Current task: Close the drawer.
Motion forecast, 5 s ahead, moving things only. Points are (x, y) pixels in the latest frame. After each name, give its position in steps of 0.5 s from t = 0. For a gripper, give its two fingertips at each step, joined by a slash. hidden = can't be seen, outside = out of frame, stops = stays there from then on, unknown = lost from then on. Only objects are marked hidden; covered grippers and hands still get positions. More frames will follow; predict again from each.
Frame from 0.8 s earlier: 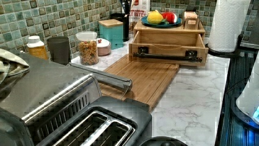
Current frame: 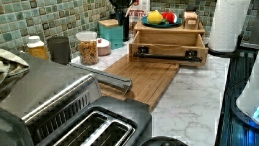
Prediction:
wooden drawer with black handle: (168, 48) (168, 48) (168, 48) (168, 48) (168, 48) (168, 48) (168, 47) (168, 43) (169, 39) (169, 36) (169, 36)
black robot gripper: (121, 25)/(120, 24) (129, 42)/(128, 40) (140, 60)/(138, 58) (150, 65)/(150, 63) (150, 61)/(149, 60) (154, 65)/(153, 63) (157, 64)/(156, 62) (158, 57)/(158, 56) (159, 51)/(159, 49) (159, 46)/(159, 45) (159, 47)/(159, 45)

